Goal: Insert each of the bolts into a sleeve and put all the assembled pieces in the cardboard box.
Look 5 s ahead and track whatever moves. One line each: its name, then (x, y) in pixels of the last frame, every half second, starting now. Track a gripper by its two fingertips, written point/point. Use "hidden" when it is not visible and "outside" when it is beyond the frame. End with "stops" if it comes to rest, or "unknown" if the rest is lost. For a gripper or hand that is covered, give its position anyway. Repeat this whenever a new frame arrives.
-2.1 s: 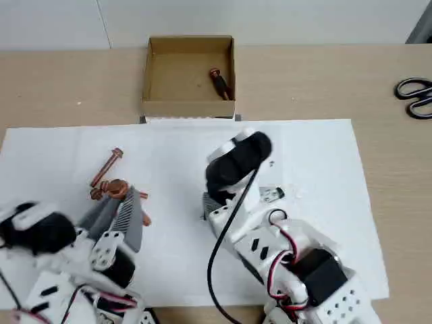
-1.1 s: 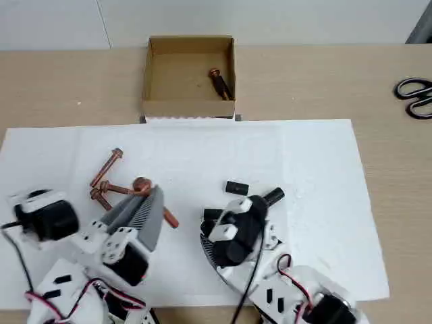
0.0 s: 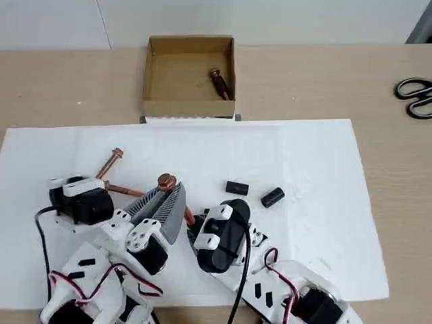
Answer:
copper bolt: (178, 200) (183, 196) (188, 199) (200, 211) (203, 214) (206, 218) hidden hidden hidden hidden hidden
black sleeve: (200, 224) (205, 217) (206, 215) (208, 217) hidden hidden hidden hidden hidden hidden hidden
left gripper: (165, 186)/(181, 182) (168, 184)/(184, 180) (173, 190)/(190, 186) (186, 200)/(202, 201) (189, 203)/(205, 204) (190, 201)/(211, 208) (181, 195)/(206, 202) (163, 191)/(185, 197) (139, 189)/(154, 192) (120, 188)/(129, 189) (121, 188)/(130, 189)
right gripper: (190, 229)/(207, 217) (195, 221)/(210, 208) (196, 219)/(211, 206) (199, 220)/(212, 207) (199, 221)/(212, 208) (199, 221)/(212, 207) (199, 221)/(213, 207) (214, 213)/(229, 201) (240, 199)/(255, 191) (258, 180)/(274, 175) (245, 137)/(261, 133)

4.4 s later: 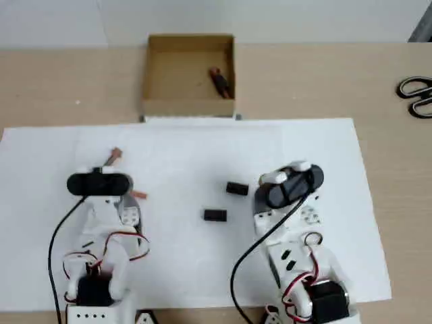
copper bolt: hidden hidden (240, 97) (225, 66) (218, 59) hidden hidden (211, 89) hidden (211, 89) (211, 89)
black sleeve: hidden hidden (240, 95) (225, 64) (217, 57) hidden hidden hidden hidden (211, 91) (211, 91)
right gripper: (261, 188)/(277, 183) (247, 146)/(263, 141) (233, 102)/(248, 98) (218, 70)/(233, 66) (211, 65)/(225, 62) (207, 74)/(222, 71) (204, 83)/(219, 79) (203, 90)/(219, 87) (207, 111)/(221, 101) (219, 165)/(229, 146) (229, 195)/(237, 173)

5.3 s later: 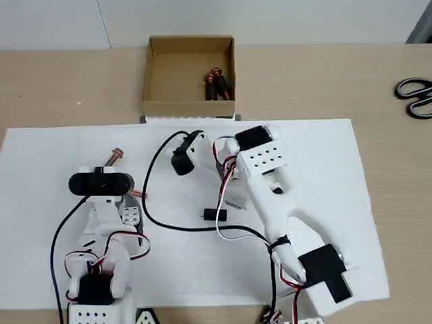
right gripper: (233, 198)/(240, 176) (234, 198)/(240, 177) (235, 194)/(240, 176) (234, 191)/(240, 175) (231, 191)/(237, 174) (232, 191)/(237, 174) (234, 190)/(240, 174) (235, 190)/(240, 174) (236, 190)/(241, 174) (240, 190)/(245, 175) (244, 190)/(249, 176)

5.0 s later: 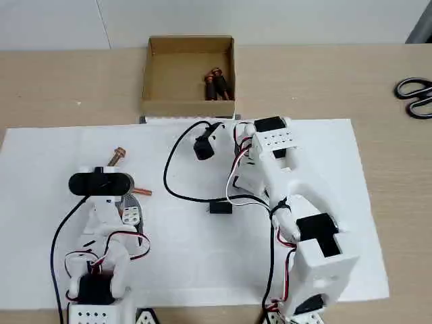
left gripper: (121, 188)/(130, 189) (121, 188)/(130, 189) (121, 188)/(130, 189) (121, 188)/(130, 189) (121, 188)/(130, 189) (121, 188)/(130, 189) (121, 188)/(130, 189) (111, 177)/(119, 178) (107, 153)/(118, 155) (101, 156)/(111, 160) (99, 159)/(111, 165)
right gripper: (244, 190)/(249, 176) (243, 190)/(248, 176) (242, 190)/(247, 176) (241, 190)/(246, 176) (244, 187)/(250, 173) (253, 180)/(260, 167) (275, 187)/(286, 176) (310, 204)/(323, 195) (318, 211)/(332, 204) (325, 212)/(340, 206) (329, 212)/(344, 206)

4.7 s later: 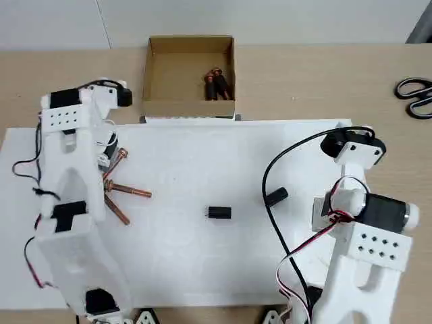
copper bolt: (111, 167) (114, 167) (116, 168) (117, 168) (117, 168) (116, 169) (116, 170) (115, 172) (115, 173) hidden (104, 120)
left gripper: (96, 161)/(106, 166) (102, 159)/(114, 165) (108, 157)/(123, 163) (112, 155)/(129, 162) (113, 154)/(131, 162) (113, 153)/(134, 161) (115, 156)/(131, 164) (116, 159)/(128, 166) (117, 162)/(126, 168) (108, 147)/(117, 152) (98, 110)/(111, 111)
right gripper: (329, 213)/(344, 207) (329, 212)/(343, 206) (328, 211)/(343, 205) (327, 211)/(342, 205) (327, 211)/(342, 205) (327, 211)/(342, 205) (327, 211)/(342, 205) (327, 211)/(342, 205) (327, 211)/(342, 205) (321, 199)/(337, 195) (324, 161)/(341, 161)

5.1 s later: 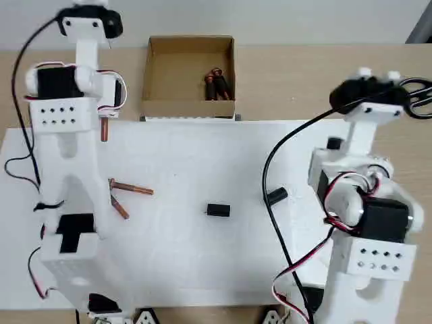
copper bolt: (104, 120) (77, 91) (79, 133) (93, 181) (107, 166) (153, 169) (176, 177) (184, 182) (190, 189) (196, 200) (197, 204)
black sleeve: (334, 147) (297, 151) (286, 180) hidden (227, 190) (213, 198) (205, 203) (205, 203) (205, 203) (205, 204) hidden
left gripper: (97, 101)/(109, 101) (64, 80)/(82, 78) (64, 122)/(82, 118) (77, 168)/(93, 161) (88, 159)/(103, 151) (135, 161)/(150, 155) (160, 166)/(175, 161) (169, 171)/(184, 166) (176, 180)/(191, 176) (182, 190)/(197, 187) (183, 192)/(198, 190)
right gripper: (325, 152)/(342, 153) (288, 159)/(306, 154) (276, 180)/(295, 175) (259, 185)/(276, 179) (227, 194)/(242, 184) (205, 204)/(220, 193) (198, 209)/(213, 197) (197, 209)/(212, 197) (197, 209)/(211, 197) (197, 210)/(210, 196) (197, 211)/(208, 196)

